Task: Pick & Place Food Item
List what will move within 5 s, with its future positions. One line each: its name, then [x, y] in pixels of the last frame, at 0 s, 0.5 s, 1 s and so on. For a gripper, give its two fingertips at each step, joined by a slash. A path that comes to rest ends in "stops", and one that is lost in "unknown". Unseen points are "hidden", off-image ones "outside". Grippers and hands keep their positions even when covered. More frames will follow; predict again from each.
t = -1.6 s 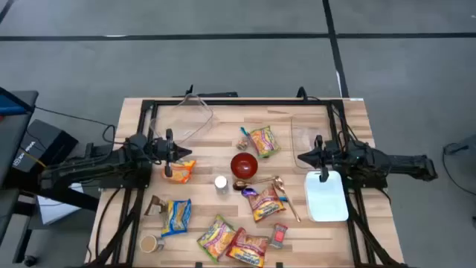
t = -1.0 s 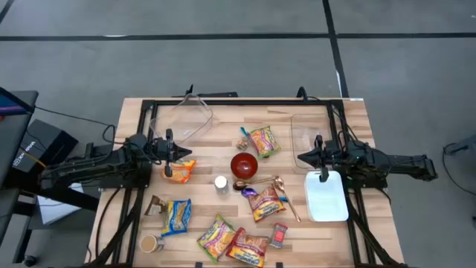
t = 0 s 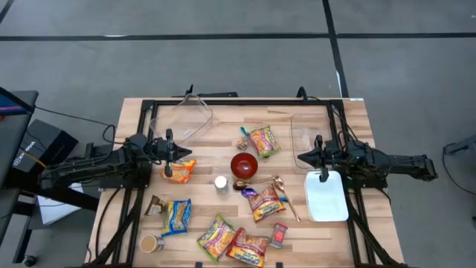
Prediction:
robot's left gripper: [192, 152]/[192, 152] [192, 152]/[192, 152] [169, 156]/[169, 156] [145, 167]/[145, 167] [151, 170]/[151, 170] [154, 163]/[154, 163] [155, 139]/[155, 147] [162, 121]/[166, 137] [184, 89]/[190, 107] [175, 93]/[178, 110] [170, 153]/[176, 165]
robot's right gripper: [297, 156]/[297, 156] [297, 156]/[297, 156] [297, 156]/[297, 156] [297, 155]/[297, 155] [327, 143]/[327, 143] [360, 133]/[360, 133] [335, 118]/[335, 118] [332, 117]/[332, 117] [330, 125]/[333, 112] [327, 134]/[328, 120] [335, 130]/[336, 115]

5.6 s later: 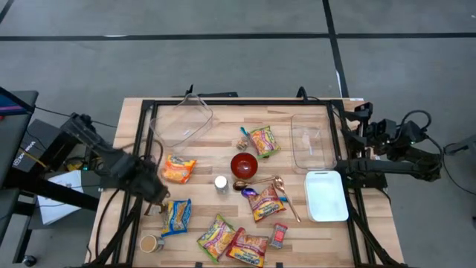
small brown snack packet: [155, 206] [155, 206] [155, 206] [155, 206] [155, 206] [154, 205] hidden hidden [178, 182] [195, 157] [206, 124]
robot's left gripper: [135, 193]/[147, 199] [143, 204]/[155, 209] [144, 203]/[156, 209] [147, 203]/[158, 208] [153, 204]/[153, 204] [153, 204]/[153, 204] [154, 201]/[154, 201] [155, 195]/[155, 195] [173, 177]/[173, 177] [193, 154]/[193, 154] [198, 121]/[198, 121]
robot's right gripper: [340, 129]/[342, 113] [341, 129]/[343, 113] [341, 129]/[343, 113] [341, 129]/[343, 113] [341, 129]/[343, 113] [341, 129]/[343, 112] [341, 127]/[343, 111] [335, 124]/[338, 109] [322, 119]/[328, 105] [308, 119]/[315, 104] [303, 113]/[311, 100]

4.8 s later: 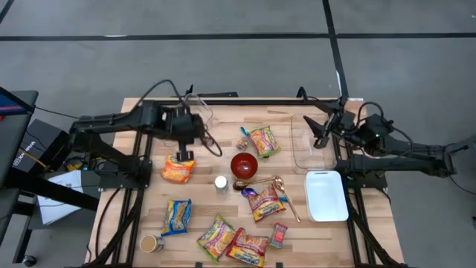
small brown snack packet: [203, 134] [210, 109] [209, 93] [196, 97] [188, 108] [187, 109] hidden hidden hidden hidden hidden
robot's left gripper: [195, 134]/[195, 134] [203, 104]/[203, 104] [200, 87]/[200, 87] [185, 95]/[185, 95] [182, 101]/[182, 101] [176, 108]/[176, 108] [168, 122]/[168, 122] [162, 125]/[162, 125] [162, 124]/[162, 124] stops

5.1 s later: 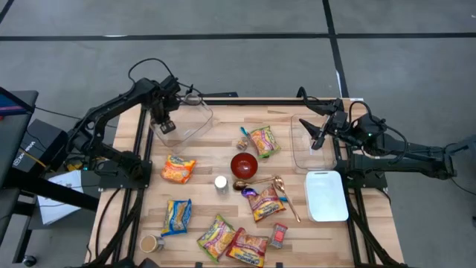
robot's left gripper: [162, 121]/[162, 121] [162, 124]/[162, 124] [160, 121]/[161, 122] [161, 108]/[165, 115] [179, 114]/[181, 122] [202, 124]/[198, 141] [187, 169]/[190, 185] [160, 215]/[169, 229] [159, 225]/[164, 244] [157, 235]/[162, 253] [151, 233]/[157, 251]

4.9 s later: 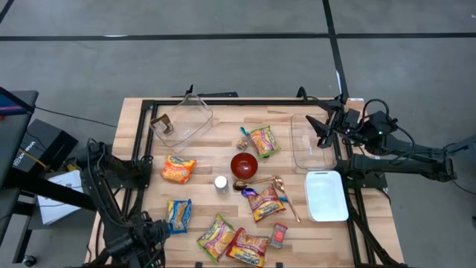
jar with tan lid: hidden hidden hidden hidden hidden [155, 237] [172, 221] [186, 196] [194, 164] [193, 128] [190, 112]
robot's left gripper: [153, 232]/[158, 250] [146, 234]/[153, 252] [145, 234]/[153, 252] [146, 237]/[153, 251] [147, 234]/[154, 248] [148, 226]/[155, 240] [164, 211]/[170, 225] [183, 189]/[185, 204] [190, 153]/[192, 167] [187, 117]/[190, 130] [183, 103]/[187, 115]
robot's right gripper: [306, 115]/[312, 101] [306, 115]/[312, 101] [306, 115]/[312, 100] [306, 115]/[312, 100] [306, 115]/[312, 100] [306, 115]/[312, 100] [306, 115]/[312, 100] [306, 115]/[312, 100] [306, 111]/[313, 97] [306, 107]/[314, 94] [305, 103]/[314, 90]

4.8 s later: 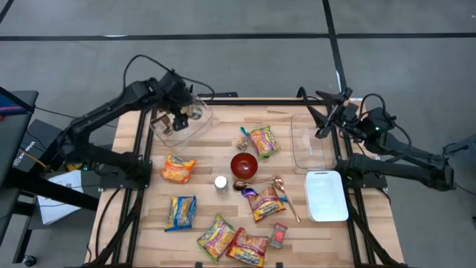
jar with tan lid: [191, 110] [188, 115] [183, 115] [180, 113] [181, 115] [178, 114] [178, 115] [178, 116] stops
robot's left gripper: [185, 103]/[188, 115] [183, 107]/[186, 119] [176, 108]/[181, 118] [173, 107]/[180, 115] [175, 108]/[182, 116] [171, 106]/[179, 114] [172, 107]/[180, 115] [172, 108]/[180, 116] [171, 112]/[179, 119] [171, 111]/[179, 119] [170, 105]/[179, 114]

